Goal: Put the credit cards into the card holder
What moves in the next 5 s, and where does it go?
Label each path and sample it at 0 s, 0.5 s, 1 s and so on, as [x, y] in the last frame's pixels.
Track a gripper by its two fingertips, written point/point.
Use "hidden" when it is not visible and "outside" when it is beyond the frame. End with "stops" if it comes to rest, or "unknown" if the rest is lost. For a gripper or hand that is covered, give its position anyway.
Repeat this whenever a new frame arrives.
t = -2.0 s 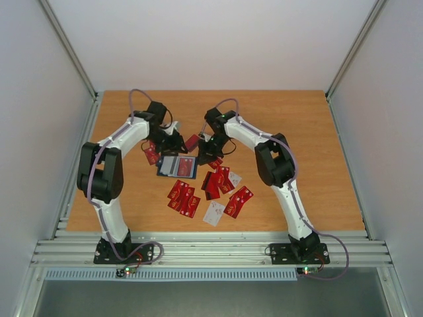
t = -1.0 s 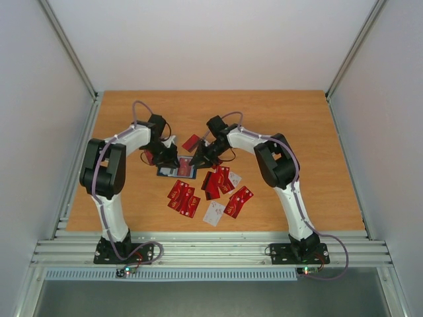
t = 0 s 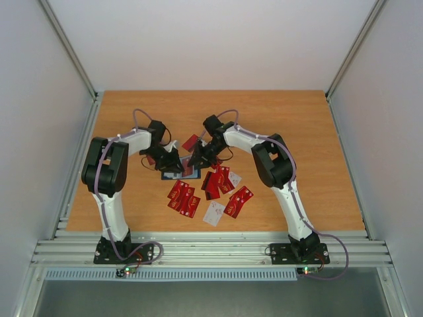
robot's left gripper: [180, 172]/[184, 171] [181, 172]/[184, 171] [181, 172]/[184, 171] [180, 170]/[184, 169] [172, 161]/[176, 159] [161, 163]/[165, 162] [170, 168]/[173, 167] [174, 172]/[177, 171] [176, 171]/[178, 170] stops
robot's right gripper: [188, 166]/[192, 169] [192, 169]/[197, 171] [190, 169]/[194, 171] [187, 165]/[191, 167] [180, 162]/[184, 163] [171, 165]/[176, 166] [188, 166]/[193, 167] [191, 162]/[197, 164] [191, 165]/[197, 167] stops

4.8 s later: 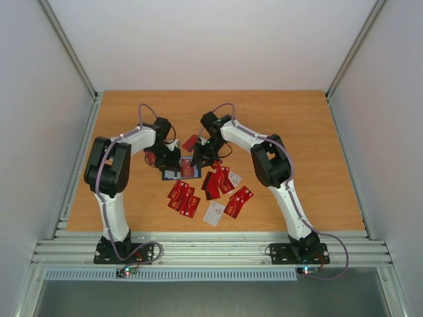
robot's left gripper: [179, 171]/[180, 171] [180, 171]/[181, 171] [180, 171]/[181, 171] [181, 171]/[183, 171] [179, 172]/[180, 171] [169, 166]/[170, 165] [153, 168]/[155, 167] [152, 170]/[153, 169] [156, 168]/[157, 167] [174, 165]/[175, 165] [192, 170]/[196, 170]
robot's right gripper: [191, 166]/[196, 168] [191, 166]/[196, 168] [187, 166]/[192, 168] [182, 162]/[188, 165] [179, 164]/[184, 167] [175, 163]/[180, 165] [169, 167]/[175, 169] [165, 164]/[173, 168] [161, 160]/[169, 164] [189, 160]/[198, 163] [227, 174]/[237, 179]

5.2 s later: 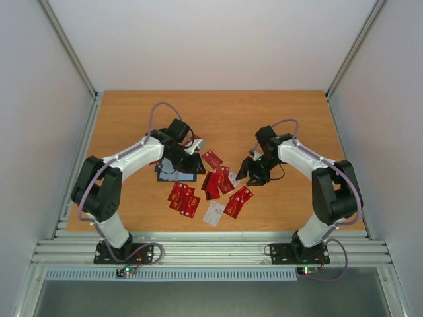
red VIP card: [234, 207] [234, 207] [234, 207] [234, 207] [235, 207] [240, 211] [242, 212] [243, 212] [243, 212] [245, 218] [245, 223]
robot's left gripper: [201, 172]/[205, 173] [206, 169]/[214, 170] [212, 193]/[219, 194] [225, 193]/[232, 194] [230, 189]/[237, 190] [233, 200]/[240, 201] [233, 207]/[240, 209] [233, 195]/[243, 197] [231, 197]/[241, 199] [232, 203]/[242, 205] [234, 206]/[244, 209]
robot's right gripper: [236, 179]/[246, 184] [239, 180]/[250, 186] [242, 204]/[251, 212] [248, 206]/[259, 214] [256, 204]/[269, 211] [258, 215]/[272, 222] [255, 221]/[268, 229] [258, 215]/[271, 222] [260, 217]/[273, 225] [258, 220]/[271, 228] [253, 226]/[267, 236]

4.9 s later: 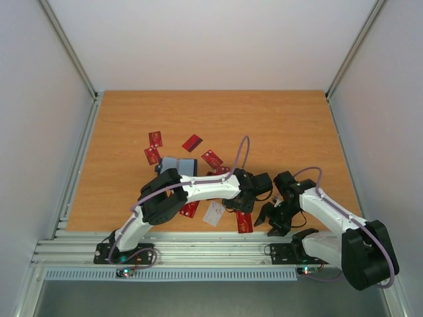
robot's left gripper: [234, 206]/[243, 209] [232, 207]/[242, 210] [230, 208]/[237, 210] [231, 215]/[238, 217] [234, 216]/[240, 219] [233, 216]/[240, 219] [233, 220]/[239, 222] [236, 224]/[241, 226] [238, 226]/[243, 227] stops
robot's right gripper: [255, 225]/[268, 235] [249, 227]/[262, 238] [245, 223]/[258, 234] [244, 224]/[257, 235] [243, 225]/[255, 235] [240, 226]/[252, 236] [237, 233]/[251, 239] [239, 233]/[250, 237] [241, 232]/[251, 235] [242, 231]/[252, 233] [243, 228]/[250, 229]

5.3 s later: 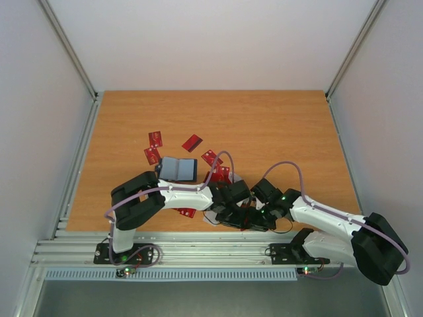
red VIP card: [245, 219] [242, 210] [231, 187] [219, 152] [206, 115] [203, 108] [204, 109] [206, 111] [201, 117] [183, 132] [173, 156]
robot's left gripper: [240, 227]/[244, 228] [232, 224]/[239, 225] [204, 187]/[225, 190] [186, 157]/[199, 156] [196, 126]/[198, 122] [199, 111]/[200, 109] [199, 112]/[199, 110] [199, 110]/[199, 109] [200, 112]/[200, 111] [175, 131]/[175, 131] [168, 155]/[168, 155]
robot's right gripper: [245, 227]/[248, 228] [242, 220]/[242, 220] [233, 199]/[233, 199] [219, 169]/[219, 169] [204, 128]/[204, 129] [204, 120]/[204, 120] [207, 121]/[207, 122] [208, 126]/[208, 126] [209, 127]/[209, 132] [213, 133]/[221, 138] [210, 145]/[220, 150]

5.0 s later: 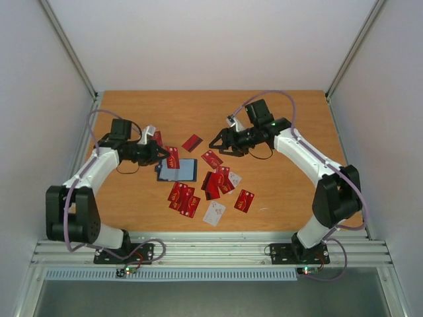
red VIP card: [172, 158] [173, 162] [173, 164] [174, 163] [175, 163] [176, 165] [177, 168] [177, 170] [176, 172] stops
robot's left gripper: [169, 154]/[169, 154] [170, 158]/[170, 158] [170, 159]/[171, 159] [171, 159]/[171, 159] [172, 161]/[172, 161] [174, 162]/[174, 162] [174, 165]/[174, 165] [174, 167]/[174, 167] stops
robot's right gripper: [210, 147]/[219, 152] [199, 155]/[208, 159] [193, 158]/[201, 162] [192, 160]/[198, 163] [192, 165]/[197, 168] [193, 169]/[197, 170] stops

